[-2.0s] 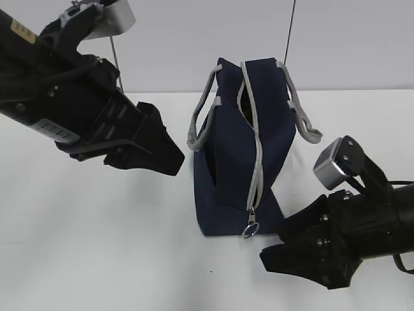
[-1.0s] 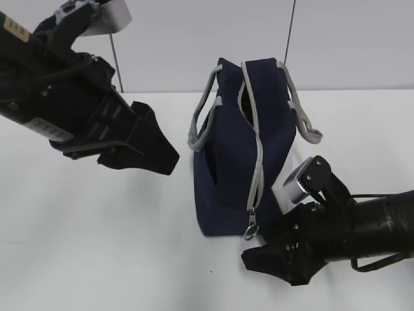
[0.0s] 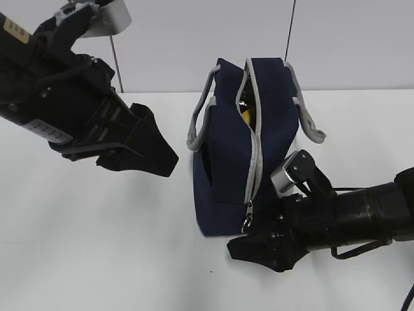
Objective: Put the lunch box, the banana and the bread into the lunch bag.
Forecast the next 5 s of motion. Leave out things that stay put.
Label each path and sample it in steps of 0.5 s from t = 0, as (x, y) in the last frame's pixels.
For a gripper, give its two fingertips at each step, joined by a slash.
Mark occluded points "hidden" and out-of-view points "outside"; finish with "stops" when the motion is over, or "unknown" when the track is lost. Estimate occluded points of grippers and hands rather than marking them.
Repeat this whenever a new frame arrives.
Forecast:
navy lunch bag: (243, 147) (244, 147) (244, 148) (244, 148) (244, 148) (245, 144) (245, 139) (245, 133) (243, 127) stops
robot's left gripper: (144, 155)/(172, 165) (142, 158)/(170, 168) (141, 161)/(168, 171) (141, 161)/(168, 172) (140, 164)/(166, 175) (139, 167)/(165, 178) (142, 158)/(168, 169) (147, 146)/(173, 157) (182, 138)/(206, 149) (215, 140)/(240, 150) (204, 130)/(230, 140)
robot's right gripper: (231, 256)/(244, 232) (227, 256)/(237, 234) (232, 252)/(238, 240) (238, 247)/(239, 245) (240, 246)/(240, 246) (255, 241)/(255, 240) (263, 196)/(263, 196) (258, 127)/(258, 127) (258, 95)/(258, 95) stops

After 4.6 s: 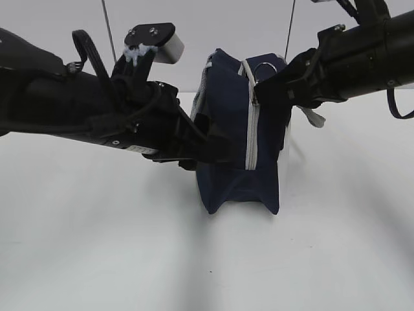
navy lunch bag: (243, 127) (244, 127) (245, 127) (246, 129) (247, 134) (249, 139) (250, 140) stops
robot's left gripper: (213, 140)/(238, 149) (205, 133)/(231, 143) (218, 133)/(241, 143) (231, 143)/(232, 143) (239, 159)/(239, 159) (238, 164)/(239, 164) stops
robot's right gripper: (257, 96)/(257, 96) (256, 96)/(256, 96) (256, 96)/(256, 96) (256, 97)/(256, 97) (258, 47)/(258, 47) (269, 73)/(269, 72) (277, 146)/(283, 133) (283, 191)/(286, 170) (269, 181)/(273, 160) (261, 166)/(265, 150) (258, 157)/(259, 156)

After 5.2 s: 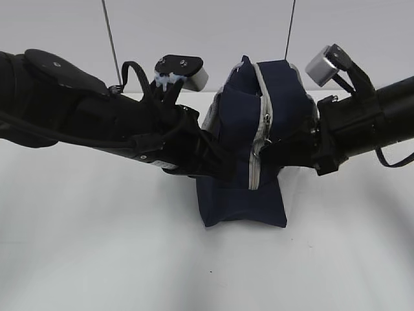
navy lunch bag: (251, 142) (250, 141) (250, 141) (251, 139) (250, 142) (246, 146) (246, 149) (248, 150) (249, 151) (248, 151) (250, 154)
robot's left gripper: (238, 165)/(239, 165) (238, 165)/(239, 165) (238, 165)/(238, 166) (238, 165)/(238, 165) (240, 169)/(242, 170) (200, 107)/(220, 92) (205, 117)/(224, 99) (227, 117)/(243, 100) (235, 118)/(236, 117) (238, 124)/(239, 123) (242, 138)/(244, 137)
robot's right gripper: (262, 160)/(262, 160) (284, 134)/(284, 134) (283, 84)/(283, 84) (285, 40)/(285, 40) (277, 36)/(277, 36) (263, 61)/(263, 61) (260, 63)/(260, 63) (260, 65)/(260, 65) (256, 72)/(256, 72) (242, 51)/(242, 51) (229, 60)/(229, 60)

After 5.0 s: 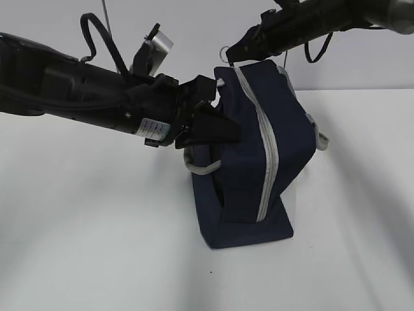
navy lunch bag: (250, 154) (248, 156) (247, 156) (247, 156) (247, 156) (249, 155) (245, 150) (241, 149) (235, 152) stops
robot's left gripper: (242, 138)/(244, 137) (232, 139)/(240, 133) (186, 94)/(203, 70) (204, 78)/(219, 58) (226, 81)/(228, 78) (231, 66)/(232, 66) (230, 55)/(231, 55) (219, 60)/(238, 46) (173, 72)/(197, 62) (95, 82)/(124, 82) (35, 113)/(65, 115)
robot's right gripper: (229, 60)/(229, 60) (226, 61)/(226, 61) (227, 67)/(227, 67) (227, 67)/(227, 67) (229, 69)/(229, 69) (234, 74)/(234, 73) (245, 84)/(245, 84) (236, 66)/(249, 60) (245, 29)/(265, 30) (268, 27)/(291, 33) (325, 89)/(353, 92)

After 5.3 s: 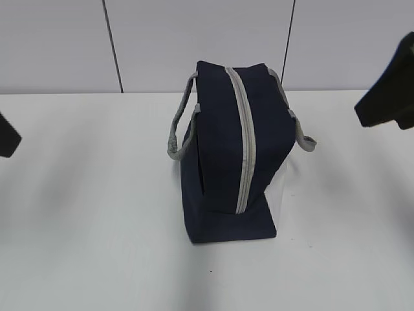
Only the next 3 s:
robot's left gripper: outside/(5, 148) outside stops
robot's right gripper: (365, 119)/(395, 119) outside outside stops

